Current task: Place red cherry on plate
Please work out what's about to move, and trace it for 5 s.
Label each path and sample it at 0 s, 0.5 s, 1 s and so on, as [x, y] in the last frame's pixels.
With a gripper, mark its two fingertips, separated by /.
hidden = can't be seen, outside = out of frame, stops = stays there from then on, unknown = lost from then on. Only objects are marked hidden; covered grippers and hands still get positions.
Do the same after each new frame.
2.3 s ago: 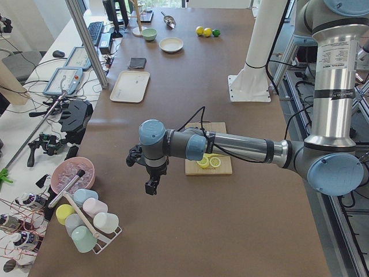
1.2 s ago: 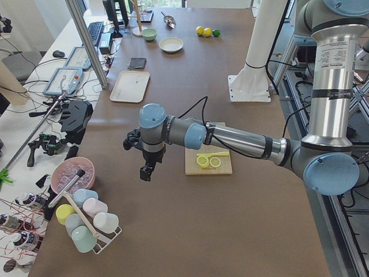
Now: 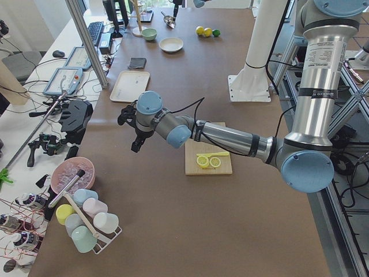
cream round plate: [171, 44] [171, 45] [171, 45] [169, 46] [167, 47] [171, 63] [177, 81] [179, 87] stops
robot's left gripper: [137, 150]/[148, 134] [139, 150]/[149, 135] [139, 150]/[149, 135] [139, 151]/[149, 135] [139, 150]/[149, 135] [139, 150]/[149, 135] [140, 148]/[150, 133] [150, 138]/[157, 123] [177, 130]/[181, 115] [195, 132]/[198, 120] [199, 129]/[200, 122]
robot's right gripper: [173, 24]/[174, 19] [172, 39]/[173, 36] [173, 41]/[174, 39] [173, 41]/[173, 41] [169, 44]/[170, 43] [171, 62]/[172, 61] [181, 77]/[182, 76] [180, 75]/[181, 74] [166, 51]/[169, 47] [163, 30]/[165, 26] [165, 25]/[166, 20]

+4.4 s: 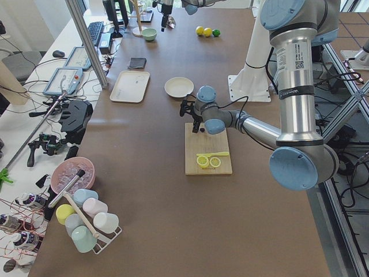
dark red cherry pair: [199, 129] [199, 129] [199, 129] [199, 129] [192, 113] [185, 96] [180, 88] [176, 88] stops
robot's left gripper: [193, 132]/[196, 120] [199, 129]/[200, 122] [200, 129]/[201, 125] [200, 128]/[200, 128] [197, 118]/[197, 118] [186, 91]/[186, 91] [177, 85]/[177, 84] [175, 86]/[175, 83] [171, 87]/[172, 76] [150, 99]/[155, 88] [142, 144]/[151, 130]
robot's right gripper: [163, 33]/[165, 29] [165, 25]/[166, 21] [165, 24]/[166, 20] [165, 24]/[166, 20] [166, 24]/[167, 19] [169, 19]/[170, 15] [178, 15]/[178, 11] [187, 14]/[186, 9] [189, 13]/[189, 8] [189, 11]/[190, 7] [189, 6]/[190, 0]

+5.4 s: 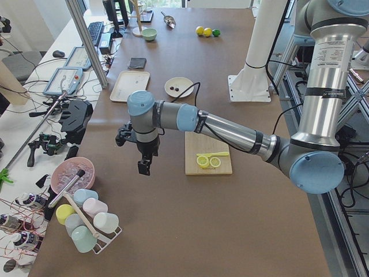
robot's left gripper: [147, 173]/[155, 156] [155, 190]/[161, 170] [163, 198]/[168, 177] [167, 202]/[171, 181] stops

